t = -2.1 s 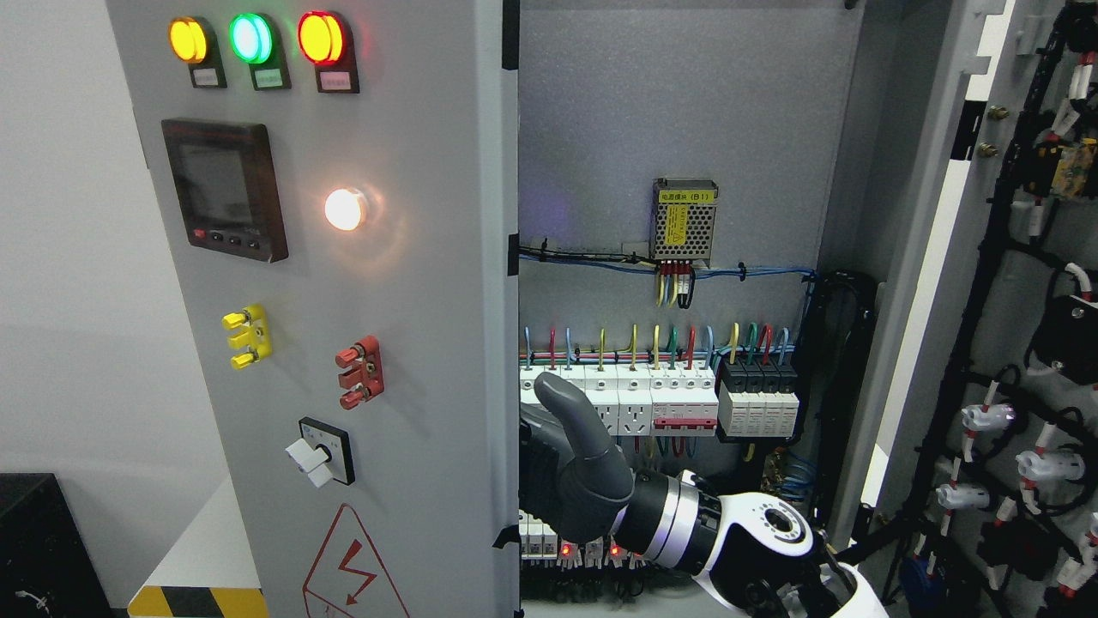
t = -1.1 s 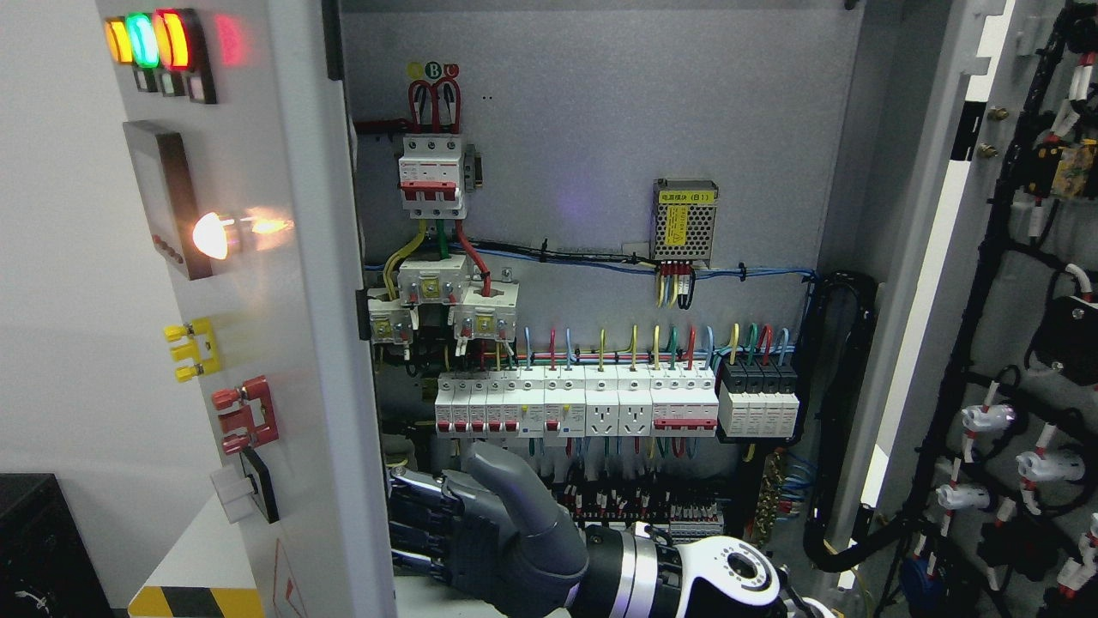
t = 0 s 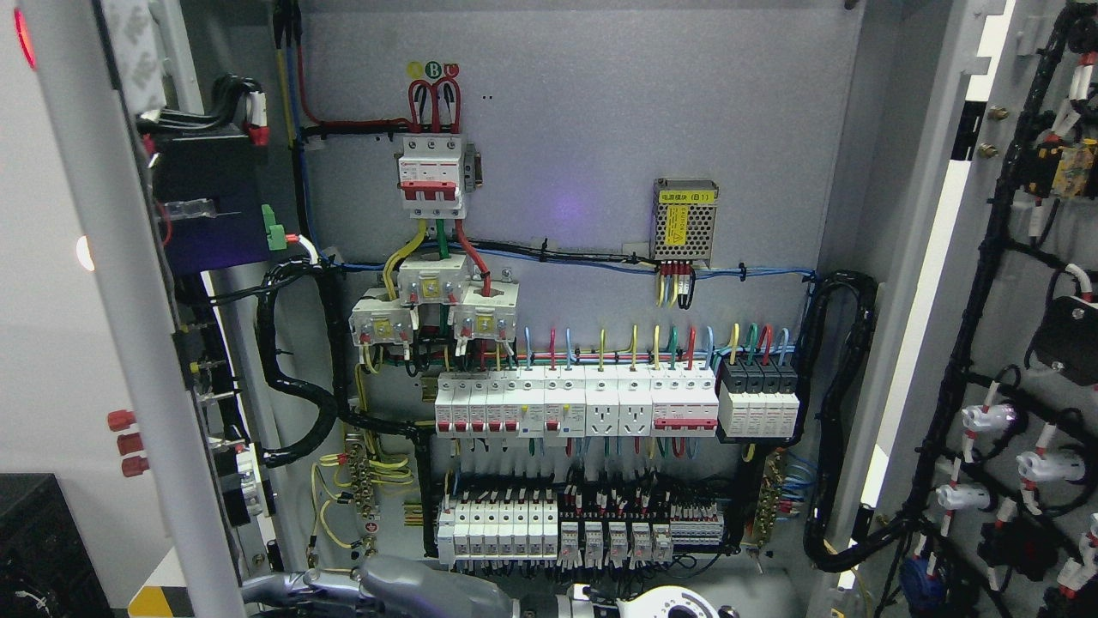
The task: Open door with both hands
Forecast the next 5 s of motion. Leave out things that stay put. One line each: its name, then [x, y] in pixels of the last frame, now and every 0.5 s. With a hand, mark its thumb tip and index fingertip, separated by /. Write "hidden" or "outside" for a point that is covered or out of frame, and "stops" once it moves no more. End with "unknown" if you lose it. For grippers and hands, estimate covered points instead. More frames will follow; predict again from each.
grey cabinet door with indicator lamps and meter: [166, 304] [127, 314] [111, 321] [102, 325] stops
right robot hand: [364, 567]/[233, 592] [309, 596]/[191, 614] outside outside outside outside [417, 568]/[285, 561] [532, 586]/[437, 567] [639, 601]/[567, 574] [736, 611]/[675, 581] [826, 605]/[763, 577]

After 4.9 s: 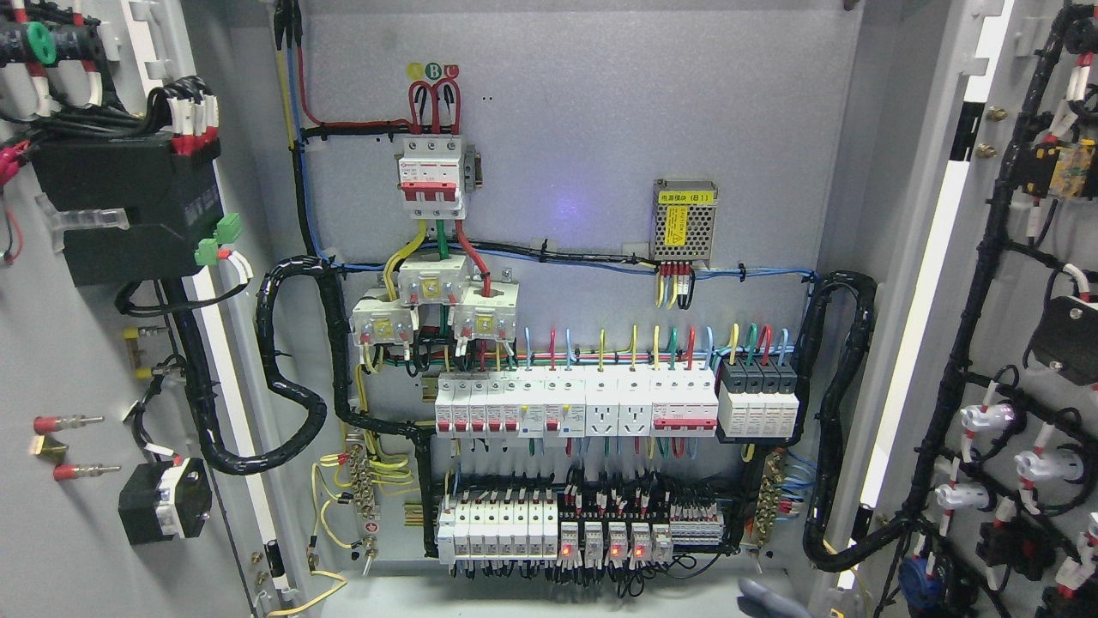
left robot hand: outside outside outside outside outside outside outside [282, 616]/[324, 606] [222, 616]/[268, 600] [146, 616]/[201, 586] [76, 610]/[130, 575]
right robot hand: [799, 611]/[739, 582] [875, 591]/[811, 563] [931, 570]/[869, 543] [955, 552]/[901, 530] [978, 537]/[930, 518] [999, 544]/[951, 518] [1003, 542]/[955, 518] [1010, 539]/[964, 518] [1034, 536]/[990, 519] [1068, 540]/[1022, 523] [1084, 546]/[1036, 527]

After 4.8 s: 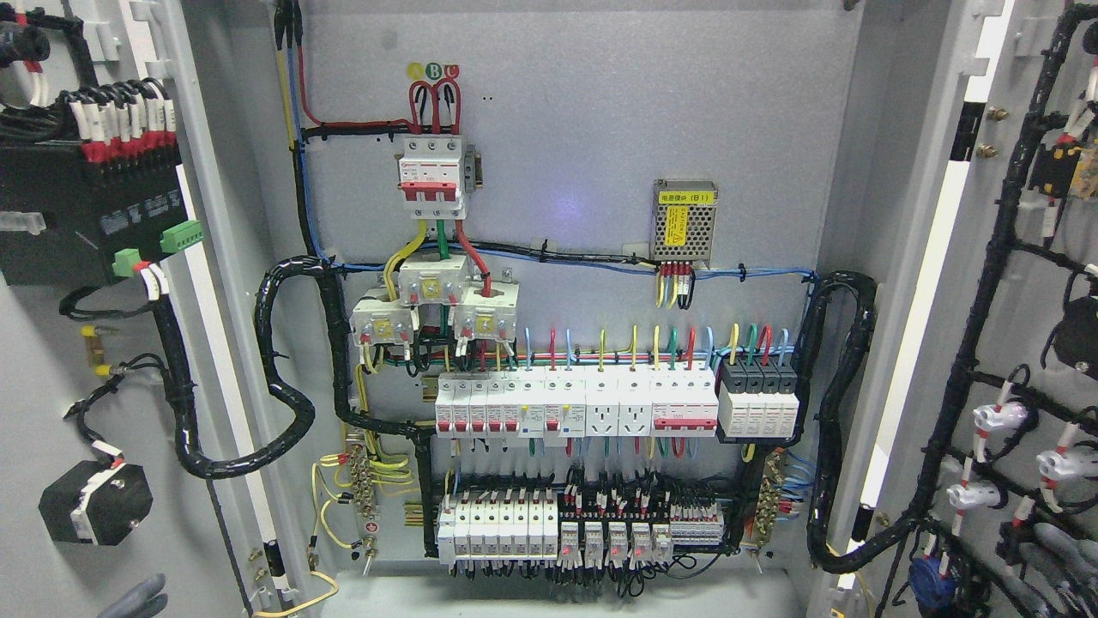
left robot hand: [99, 616]/[163, 579] [50, 604]/[94, 571] [0, 592]/[26, 563] outside outside outside outside outside outside outside outside

